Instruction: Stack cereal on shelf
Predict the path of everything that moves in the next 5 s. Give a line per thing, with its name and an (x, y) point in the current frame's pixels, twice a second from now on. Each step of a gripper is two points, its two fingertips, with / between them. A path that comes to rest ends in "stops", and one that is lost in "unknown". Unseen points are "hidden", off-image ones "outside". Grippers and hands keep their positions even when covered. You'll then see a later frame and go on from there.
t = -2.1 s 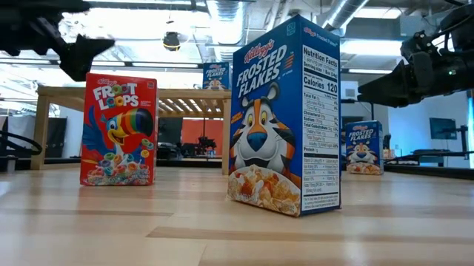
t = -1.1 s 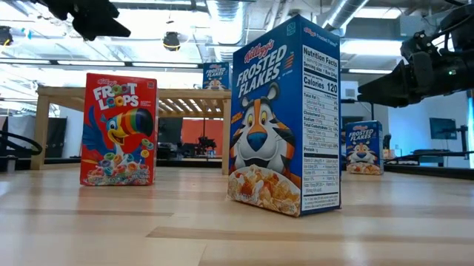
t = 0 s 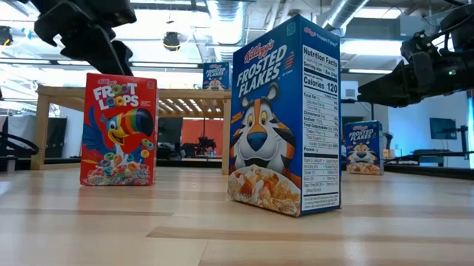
light blue Rice Krispies box: hidden hidden hidden hidden (129, 104) (139, 73) (151, 35) (166, 44) (167, 62) (165, 74) (166, 80)
robot's left gripper: (141, 87)/(129, 82) (140, 93)/(122, 88) (140, 105)/(123, 99) (139, 107)/(127, 102) (138, 94)/(130, 89) (138, 37)/(131, 27) (153, 4)/(150, 3) (168, 30)/(168, 30) (172, 50)/(170, 48) (168, 66)/(166, 62) (170, 71)/(168, 68)

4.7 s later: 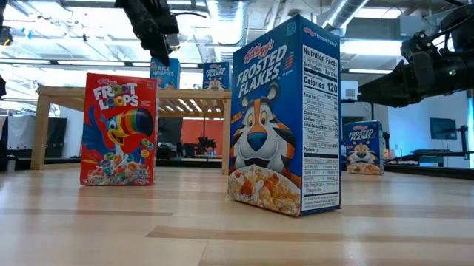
robot's left gripper: (170, 70)/(167, 66) (172, 71)/(169, 68) (171, 72)/(168, 68) (170, 66)/(168, 61) (167, 41)/(165, 31) (160, 16)/outside (154, 27)/(152, 7) (150, 52)/(147, 32) (139, 75)/(128, 51) (145, 89)/(134, 70) (146, 104)/(134, 92)

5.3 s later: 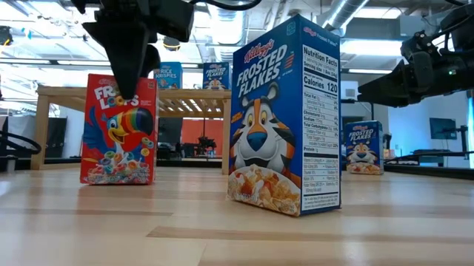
red Froot Loops box: (119, 129) (110, 106) (100, 83) (108, 61) (118, 43) (117, 45) (122, 58) (124, 70) (123, 74) stops
robot's left gripper: (144, 104)/(136, 94) (138, 92)/(132, 83) (118, 63)/(111, 53) (109, 34)/(103, 26) (122, 21)/(119, 19) (121, 20)/(119, 24) (126, 45)/(121, 46) (129, 61)/(125, 61) (126, 63)/(123, 62) (126, 69)/(124, 67) (127, 69)/(123, 68)

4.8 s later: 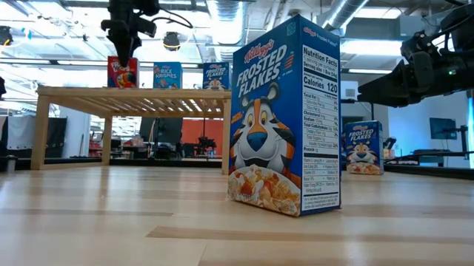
robot's left gripper: (127, 69)/(123, 67) (127, 69)/(123, 68) (129, 59)/(127, 58) (138, 40)/(139, 35) (152, 20)/(149, 5) (166, 39)/(162, 23) (156, 59)/(148, 45) (141, 83)/(128, 71) (131, 84)/(118, 75) (131, 93)/(119, 88) (132, 93)/(124, 88)

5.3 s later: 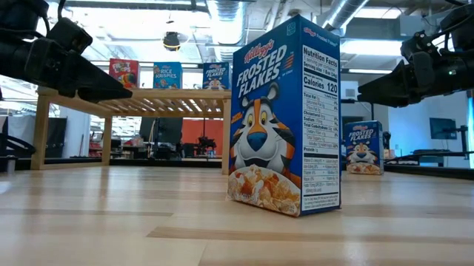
blue Frosted Flakes box: (364, 148) (364, 148) (364, 148) (364, 148) (364, 148) (364, 148) (364, 148) (362, 145) (355, 136) (349, 128) hidden
robot's right gripper: (357, 92)/(357, 100) (357, 97)/(356, 97) (355, 85)/(356, 98) (359, 6)/(362, 25) (344, 42)/(357, 49) (347, 89)/(363, 92) (352, 116)/(368, 116) (358, 134)/(373, 132) (364, 131)/(374, 131) (359, 122)/(368, 123) (322, 71)/(329, 76)

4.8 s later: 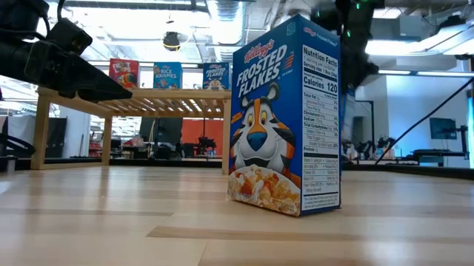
blue Frosted Flakes box: (336, 113) hidden (275, 41) (248, 48) (225, 57) (224, 69) (222, 69) (216, 73) stops
robot's right gripper: (336, 94)/(344, 97) (307, 46)/(314, 53) (283, 24)/(289, 31) (254, 27)/(259, 33) (238, 44)/(240, 46) (237, 59)/(238, 60) (235, 57)/(236, 58) (232, 66)/(234, 67) (233, 50)/(234, 58) (216, 45)/(218, 53) (216, 52)/(220, 58)

